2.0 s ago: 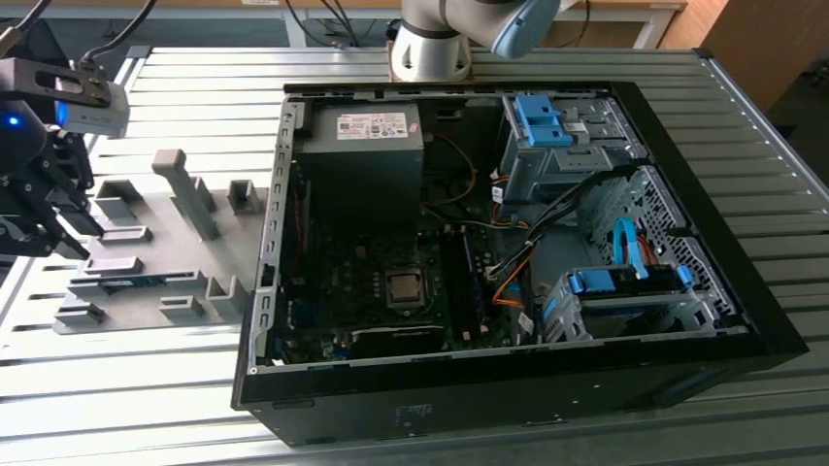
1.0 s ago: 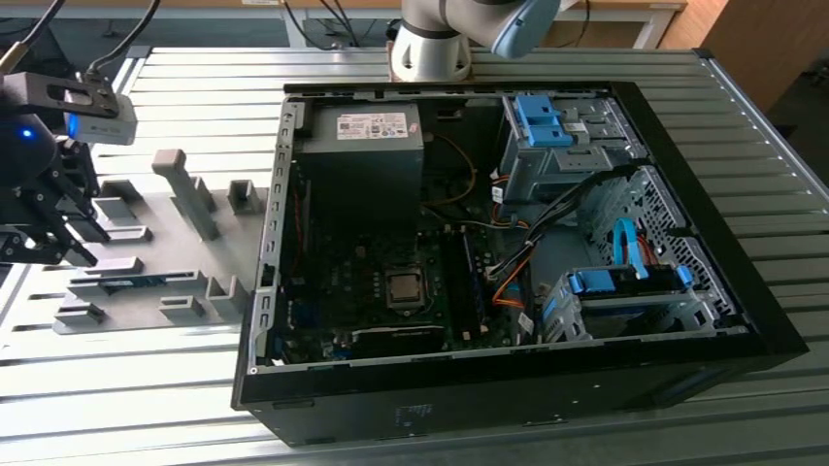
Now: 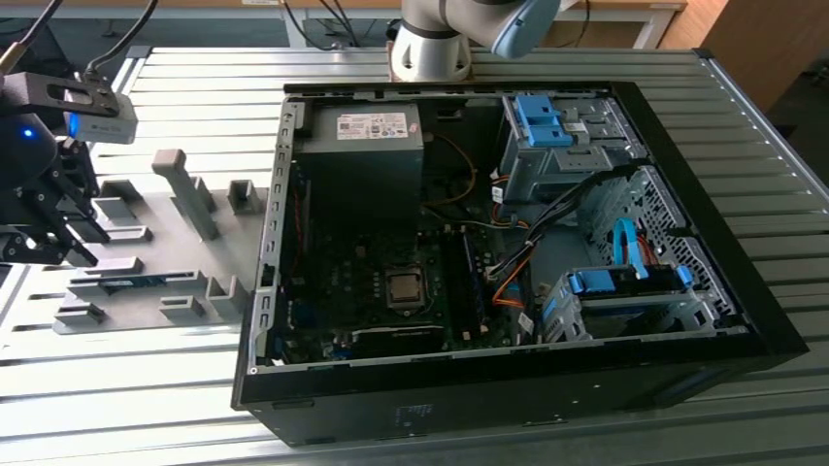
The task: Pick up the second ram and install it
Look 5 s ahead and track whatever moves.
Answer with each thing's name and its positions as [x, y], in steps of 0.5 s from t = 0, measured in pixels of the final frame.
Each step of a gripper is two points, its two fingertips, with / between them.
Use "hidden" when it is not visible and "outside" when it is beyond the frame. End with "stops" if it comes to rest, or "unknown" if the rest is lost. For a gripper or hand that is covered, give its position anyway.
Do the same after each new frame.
gripper: [102, 246]/[91, 268] [103, 247]/[92, 269] [106, 251]/[96, 272] [110, 255]/[101, 276] [111, 255]/[101, 276] [112, 253]/[100, 278] [113, 253]/[101, 280] stops

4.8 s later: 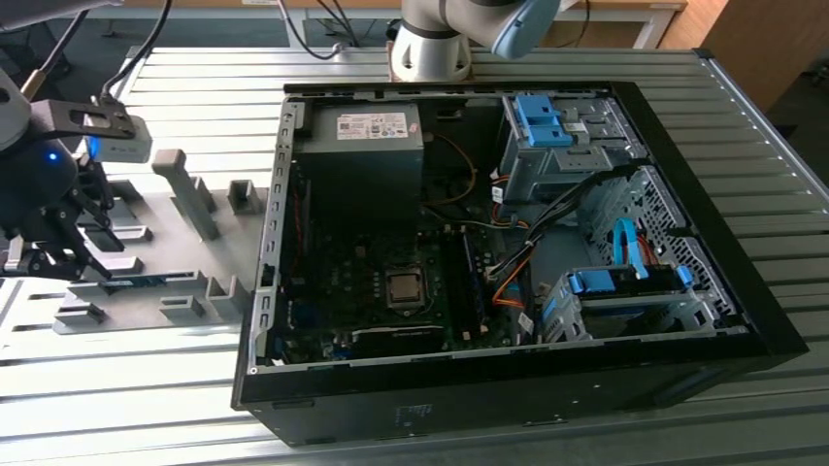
gripper: [116, 254]/[104, 281] [119, 257]/[108, 284] [121, 257]/[111, 284] [125, 260]/[115, 286] [128, 262]/[119, 288] [129, 264]/[120, 290] stops

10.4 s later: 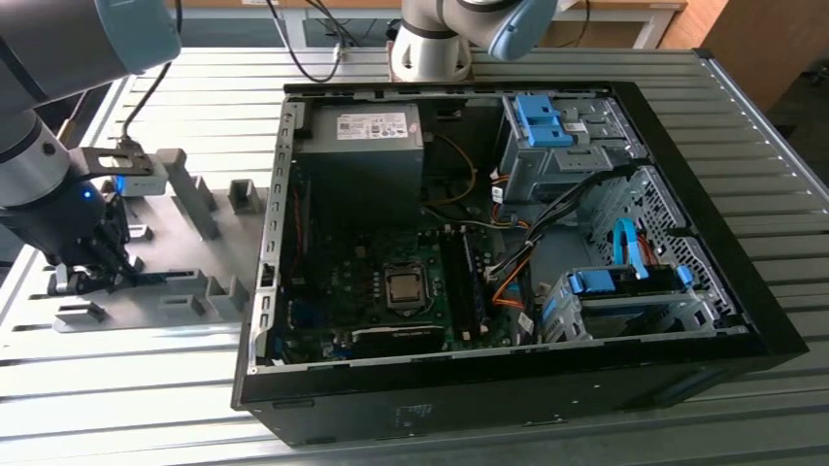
green RAM stick: [135, 280] [133, 279] [131, 277] [129, 274] [128, 272] [127, 272] [126, 271] stops
gripper: [132, 283]/[131, 286] [131, 283]/[130, 286] [129, 281]/[128, 284] [127, 278]/[126, 281] [124, 276]/[123, 279] stops

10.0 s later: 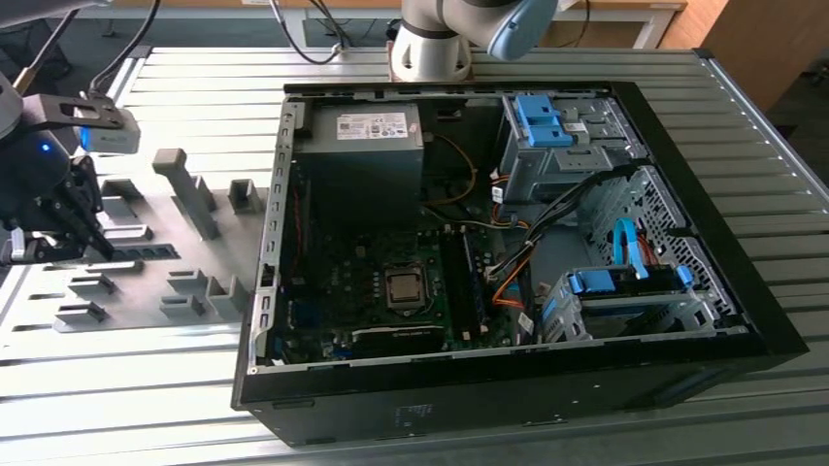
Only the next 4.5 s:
green RAM stick: [111, 254] [111, 252] [110, 250] [108, 249] [107, 247] [106, 245] [104, 242] [102, 241] stops
gripper: [107, 259]/[105, 262] [105, 257]/[104, 260] [103, 255]/[102, 258] [102, 254]/[100, 257] [100, 252]/[99, 255] [98, 250]/[97, 253] [96, 249]/[95, 252] [94, 246]/[93, 249] stops

